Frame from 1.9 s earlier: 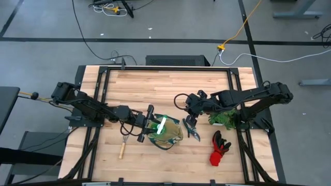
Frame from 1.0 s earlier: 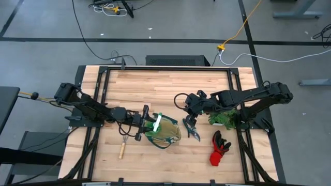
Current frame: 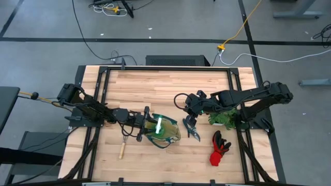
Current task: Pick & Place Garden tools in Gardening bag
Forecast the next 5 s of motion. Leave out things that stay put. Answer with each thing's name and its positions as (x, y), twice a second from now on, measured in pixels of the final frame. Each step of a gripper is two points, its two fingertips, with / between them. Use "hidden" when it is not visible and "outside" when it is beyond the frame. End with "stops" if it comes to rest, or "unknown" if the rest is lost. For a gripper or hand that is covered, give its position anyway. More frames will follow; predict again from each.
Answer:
robot's left gripper: (160, 124)/(159, 131) (160, 125)/(158, 132) (159, 124)/(158, 129) (156, 119)/(155, 124) (154, 118)/(153, 123) stops
robot's right gripper: (184, 110)/(185, 108) (184, 110)/(185, 108) (184, 110)/(185, 108) (185, 108)/(186, 105) (197, 96)/(199, 93) (200, 97)/(201, 95) (197, 100)/(197, 95) (196, 99)/(197, 94) (196, 101)/(197, 96) (196, 103)/(197, 98) (196, 107)/(197, 103)

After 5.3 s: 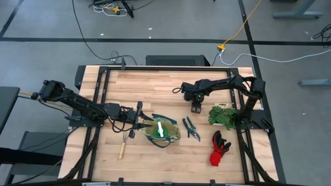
small hand rake with wooden handle: (197, 102) (195, 103) (192, 101) (188, 97) (183, 96) (176, 102) (173, 110) (172, 116) (172, 122) (171, 125) (170, 128)
robot's right gripper: (196, 108)/(197, 104) (196, 106)/(196, 105) (190, 103)/(190, 102) (188, 99)/(188, 98) (181, 98)/(182, 97) (173, 104)/(174, 102) (169, 113)/(170, 112) (168, 121)/(168, 119) (169, 125)/(170, 123) (169, 126)/(169, 124) (168, 129)/(168, 128)

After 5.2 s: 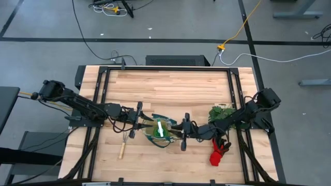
robot's right gripper: (168, 130)/(168, 128) (168, 130)/(168, 128) (167, 132)/(168, 128) (167, 132)/(168, 127) (177, 127)/(178, 123) (185, 129)/(187, 126) (189, 123)/(191, 121) (189, 122)/(191, 119) stops

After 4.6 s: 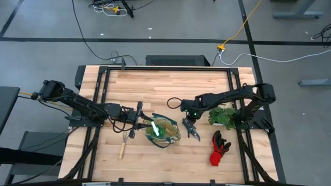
green-handled pruning shears: (191, 129) (191, 129) (191, 129) (191, 129) (191, 129) (191, 129) (192, 129) (194, 126) (192, 117) (185, 109) (175, 108)
robot's right gripper: (189, 121)/(191, 119) (189, 120)/(191, 118) (188, 121)/(190, 118) (188, 120)/(190, 118) (188, 120)/(190, 118) (188, 121)/(191, 119) (188, 121)/(190, 119) (189, 120)/(189, 119) (188, 110)/(188, 110) (182, 100)/(182, 100) (173, 101)/(173, 100)

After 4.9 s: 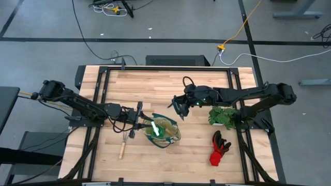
green-handled pruning shears: (176, 108) (170, 110) (169, 115) (165, 123) (167, 126) (167, 126) (167, 126) (167, 126) (167, 127) (164, 131) (162, 132)
robot's right gripper: (174, 100)/(174, 100) (169, 103)/(169, 102) (169, 110)/(169, 109) (164, 118)/(164, 117) (166, 120)/(166, 119) (165, 121)/(165, 120) (165, 121)/(165, 121) (166, 122)/(167, 119) (166, 124)/(167, 121) (167, 126)/(168, 123) (166, 122)/(167, 119)

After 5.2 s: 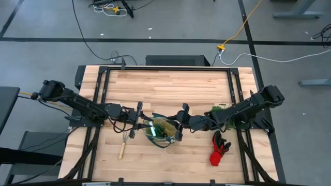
robot's left gripper: (154, 121)/(152, 126) (152, 117)/(151, 121) (139, 122)/(139, 126) (126, 126)/(127, 130) (121, 128)/(122, 132) (121, 130)/(122, 134) (121, 130)/(122, 133) (121, 132)/(122, 135) (123, 129)/(125, 133) (127, 129)/(128, 133) (129, 131)/(129, 135)

